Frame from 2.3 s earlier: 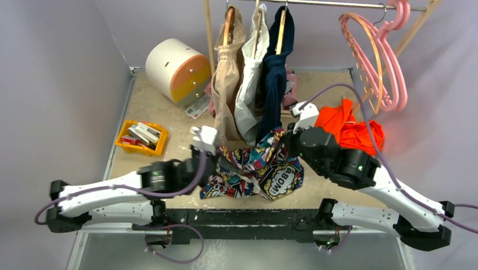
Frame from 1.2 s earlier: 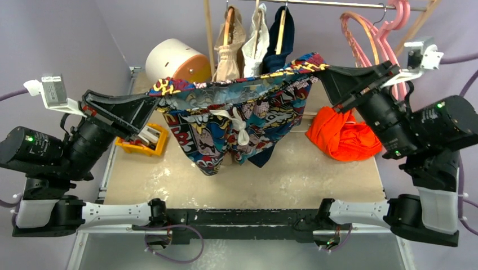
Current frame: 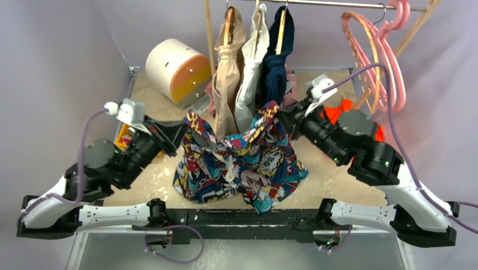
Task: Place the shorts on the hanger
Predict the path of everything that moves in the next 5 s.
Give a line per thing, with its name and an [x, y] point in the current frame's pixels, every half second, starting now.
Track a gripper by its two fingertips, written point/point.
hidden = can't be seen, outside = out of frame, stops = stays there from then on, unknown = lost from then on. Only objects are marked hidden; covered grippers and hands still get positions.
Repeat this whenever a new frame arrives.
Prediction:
colorful comic-print shorts: [240, 162] [240, 156] [240, 171] [241, 172] [242, 174] [242, 175] [241, 175] [240, 173] [241, 160] [239, 152] [234, 146]
robot's left gripper: [190, 121]/[191, 121] [199, 142]/[200, 142] [197, 151]/[198, 151] [206, 160]/[207, 160] [205, 154]/[206, 154] [209, 154]/[210, 154] [203, 155]/[203, 155] [199, 148]/[200, 148] [187, 130]/[188, 129] [166, 94]/[167, 94] [175, 116]/[176, 116]
robot's right gripper: [275, 108]/[275, 108] [264, 133]/[264, 133] [261, 144]/[261, 144] [264, 157]/[264, 157] [267, 155]/[267, 155] [264, 156]/[265, 156] [260, 161]/[266, 161] [270, 151]/[270, 151] [281, 128]/[281, 128] [302, 81]/[302, 81] [290, 110]/[290, 110]

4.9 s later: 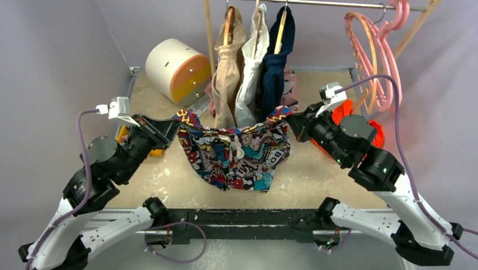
colorful comic-print shorts: [235, 151] [232, 134] [235, 168] [237, 174] stops
robot's left gripper: [180, 118]/[181, 118] [158, 103]/[158, 103] [191, 133]/[192, 133] [196, 156]/[197, 155] [196, 164]/[198, 163] [191, 160]/[203, 155] [177, 144]/[194, 139] [165, 128]/[183, 124] [167, 122]/[186, 119] [171, 127]/[189, 126] [173, 128]/[190, 127]
robot's right gripper: [287, 114]/[287, 114] [303, 100]/[304, 100] [269, 136]/[269, 136] [266, 157]/[266, 157] [264, 165]/[264, 165] [256, 152]/[269, 149] [266, 137]/[280, 131] [284, 76]/[304, 74] [310, 38]/[330, 41] [337, 44]/[360, 50] [355, 57]/[381, 67]

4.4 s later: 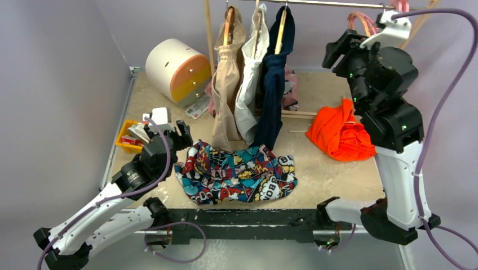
orange hanger: [364, 61] [364, 61] [364, 61] [363, 61] [358, 60] [351, 60] [342, 60] [330, 60] [321, 60] stops
robot's right gripper: [330, 43]/[352, 48] [353, 54]/[379, 64] [357, 62]/[382, 72] [354, 65]/[370, 71] [353, 66]/[362, 69] [350, 66]/[353, 67] [340, 62]/[343, 63] [330, 62]/[332, 62] [322, 67]/[326, 67] [317, 59]/[335, 58] [315, 45]/[332, 45]

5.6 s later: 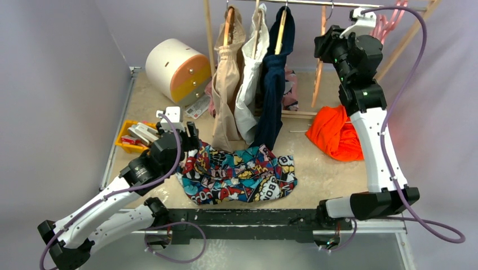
orange hanger: [320, 55] [321, 60] [321, 54] [324, 54] [325, 53] [326, 54] [321, 82] [316, 112] [304, 121] [285, 128] [258, 139]
robot's left gripper: [179, 129]/[196, 129] [180, 129]/[197, 129] [180, 129]/[197, 130] [181, 129]/[198, 130] [181, 129]/[198, 130] [181, 129]/[198, 130] [177, 129]/[194, 128] [158, 127]/[175, 124] [123, 122]/[139, 115] [116, 119]/[134, 113] [165, 120]/[181, 133]
robot's right gripper: [317, 38]/[329, 39] [322, 37]/[335, 37] [317, 38]/[329, 39] [322, 33]/[326, 33] [322, 33]/[324, 33] [325, 30]/[327, 30] [329, 46]/[331, 46] [319, 104]/[320, 103] [319, 123]/[321, 121] [301, 135]/[302, 132] [264, 135]/[264, 134]

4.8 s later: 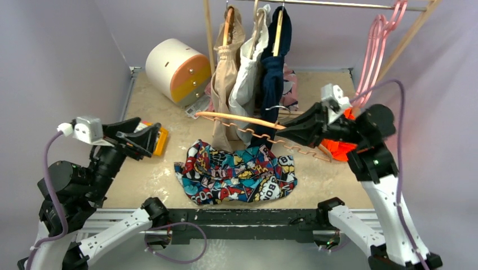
orange hanger: [264, 132] [245, 151] [246, 160] [249, 165] [251, 167] [252, 167] [254, 164] [255, 165] [262, 167] [271, 168] [273, 169]
robot's left gripper: [141, 117]/[159, 122] [203, 136]/[213, 154] [218, 150]/[221, 164] [221, 162]/[222, 168] [223, 167]/[223, 170] [226, 165]/[226, 168] [228, 162]/[228, 165] [229, 162]/[229, 165] [212, 136]/[221, 152] [169, 149]/[186, 145] [185, 163]/[194, 160]
robot's right gripper: [276, 130]/[276, 128] [253, 148]/[253, 146] [249, 156]/[249, 155] [253, 164]/[253, 163] [254, 166]/[253, 164] [253, 168]/[252, 160] [251, 164]/[250, 157] [248, 160]/[248, 158] [251, 152]/[252, 151] [261, 155]/[261, 153] [262, 156]/[263, 155]

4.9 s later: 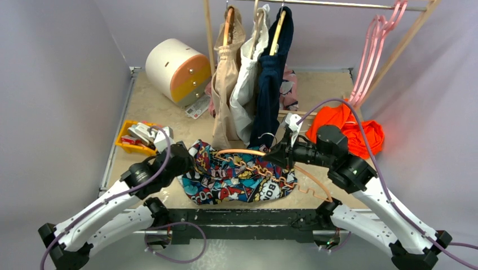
colorful comic-print shorts: [235, 175] [235, 175] [235, 175] [235, 175] [235, 174] [234, 173] [233, 172] [232, 171] [231, 170] stops
orange hanger: [273, 169] [272, 168] [272, 168] [273, 169] [274, 170] [276, 172] [278, 174] [278, 173] [277, 173] [279, 170] [284, 166]
robot's left gripper: [183, 162]/[193, 159] [189, 167]/[198, 164] [190, 168]/[199, 165] [185, 169]/[194, 166] [189, 168]/[197, 165] [194, 167]/[195, 167] [191, 153]/[191, 153] [192, 149]/[192, 148] stops
robot's right gripper: [262, 156]/[263, 155] [261, 155]/[262, 154] [263, 155]/[263, 154] [263, 156]/[263, 155] [263, 157]/[264, 156] [264, 161]/[265, 160] [264, 163]/[265, 162] [262, 160]/[262, 159] [263, 156]/[264, 155] [257, 164]/[258, 163] [268, 146]/[269, 145]

